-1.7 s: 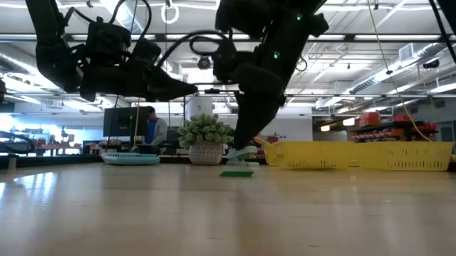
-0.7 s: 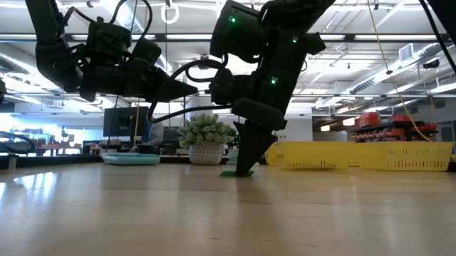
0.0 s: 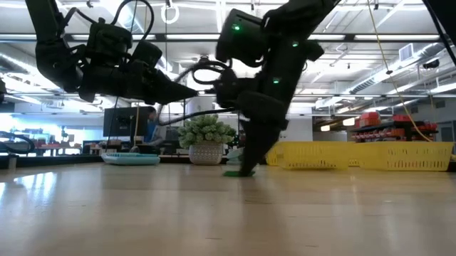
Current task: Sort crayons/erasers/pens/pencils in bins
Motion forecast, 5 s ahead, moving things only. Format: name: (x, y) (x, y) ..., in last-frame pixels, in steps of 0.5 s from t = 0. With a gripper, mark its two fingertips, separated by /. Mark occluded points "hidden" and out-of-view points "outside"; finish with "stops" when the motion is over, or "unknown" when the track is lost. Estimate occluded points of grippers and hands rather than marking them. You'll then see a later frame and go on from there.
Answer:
flat green eraser: (238, 174) (302, 119) (370, 128) (392, 135) hidden hidden hidden hidden hidden hidden hidden
robot's left gripper: (197, 93)/(197, 93) (197, 96)/(197, 96) (197, 96)/(197, 96) (197, 95)/(197, 95) (197, 95)/(197, 95) (197, 95)/(197, 95) (197, 97)/(197, 97) (197, 97)/(197, 97) (196, 101)/(196, 100) (195, 109)/(194, 109) (205, 75)/(205, 75)
robot's right gripper: (246, 175)/(248, 175) (302, 112)/(305, 111) (373, 124)/(379, 123) (392, 137)/(399, 135) (396, 145)/(404, 144) (395, 152)/(403, 151) (399, 164)/(407, 163) (391, 159)/(404, 157) (368, 126)/(382, 126) (327, 97)/(336, 104) (314, 113)/(316, 116)

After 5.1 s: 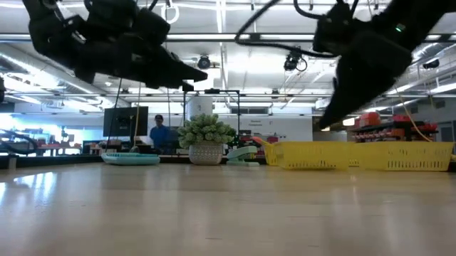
robot's left gripper: (207, 76)/(207, 75) (169, 42)/(169, 42) outside outside outside outside outside outside outside outside (63, 167)/outside
robot's right gripper: (319, 126)/(320, 126) (327, 116)/(329, 113) (354, 94)/(355, 100) (357, 100)/(356, 106) (372, 104)/(368, 110) (382, 102)/(375, 109) (383, 104)/(377, 110) stops

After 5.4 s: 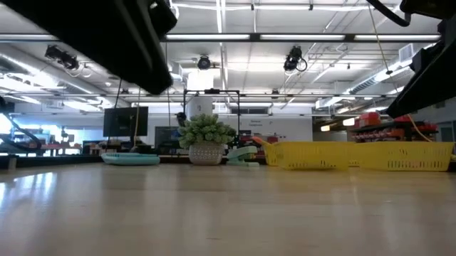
dark green pen: hidden hidden hidden hidden hidden hidden (257, 192) (284, 176) stops
robot's left gripper: (138, 77)/(108, 61) outside outside outside outside (86, 252)/outside (236, 189)/(236, 193) (261, 181)/(261, 182) (268, 178)/(269, 179) (278, 173)/(281, 175) (281, 149)/(285, 151)
robot's right gripper: (399, 108)/(388, 115) (405, 107)/(393, 114) (406, 108)/(393, 115) (406, 108)/(393, 115) (406, 108)/(393, 115) (406, 108)/(393, 115) (430, 119)/(410, 125) (425, 121)/(403, 123) (401, 134)/(387, 128) (382, 130)/(373, 122) (367, 106)/(359, 101)

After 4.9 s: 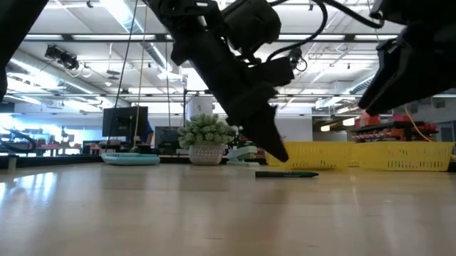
dark green pen: (286, 174) (286, 174) (286, 174) (286, 174) (286, 174) (286, 174) (286, 174) (286, 174) (289, 170) (313, 131) (323, 115)
robot's left gripper: (283, 156)/(287, 158) (278, 111)/(279, 110) (238, 92)/(238, 91) (204, 80)/(204, 79) (204, 80)/(204, 80) (204, 84)/(205, 83) (204, 85)/(205, 84) (204, 87)/(204, 87) (204, 89)/(204, 89) stops
robot's right gripper: (369, 115)/(361, 108) (373, 108)/(364, 105) (369, 120)/(363, 115) (303, 116)/(298, 117) (304, 156)/(297, 152) (303, 164)/(299, 162) (306, 173)/(302, 170) (309, 181)/(307, 179) (306, 180)/(305, 179) (325, 130)/(324, 129) (359, 109)/(359, 108)

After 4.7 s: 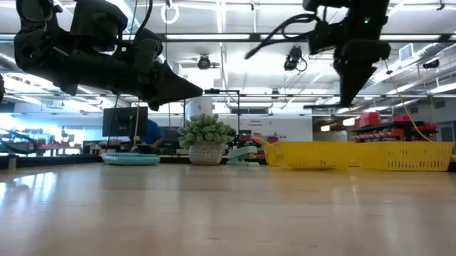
dark green pen: (328, 107) (320, 121) (311, 136) hidden hidden hidden hidden hidden hidden hidden hidden
robot's left gripper: (203, 91)/(203, 91) (203, 92)/(203, 91) (202, 99)/(203, 98) (201, 104)/(201, 103) (200, 107)/(201, 106) stops
robot's right gripper: (344, 108)/(343, 108) (359, 117)/(359, 117) (322, 134)/(322, 134) (318, 150)/(318, 149) (318, 155)/(318, 154) (321, 155)/(321, 154) (329, 121)/(332, 120) (349, 137)/(353, 136) (347, 150)/(351, 149) (326, 117)/(330, 118) (341, 108)/(343, 112)

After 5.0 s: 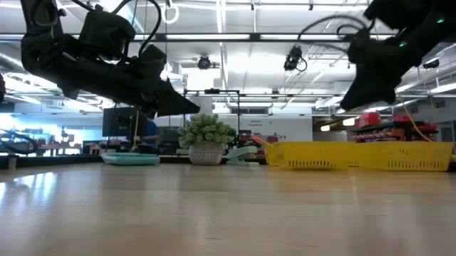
robot's left gripper: (199, 110)/(200, 110) (209, 92)/(209, 92) (217, 86)/(218, 86) (177, 80)/(177, 80) (153, 81)/(153, 80) (139, 85)/(139, 84) (130, 76)/(130, 75) (128, 59)/(128, 59) (125, 48)/(125, 48) (124, 48)/(124, 48) (127, 57)/(126, 55)
robot's right gripper: (341, 108)/(343, 112) (351, 93)/(351, 96) (348, 89)/(349, 93) (344, 100)/(345, 103) (341, 96)/(341, 100) (349, 86)/(348, 90) (352, 82)/(350, 84) (360, 59)/(360, 59) (361, 69)/(361, 69) stops

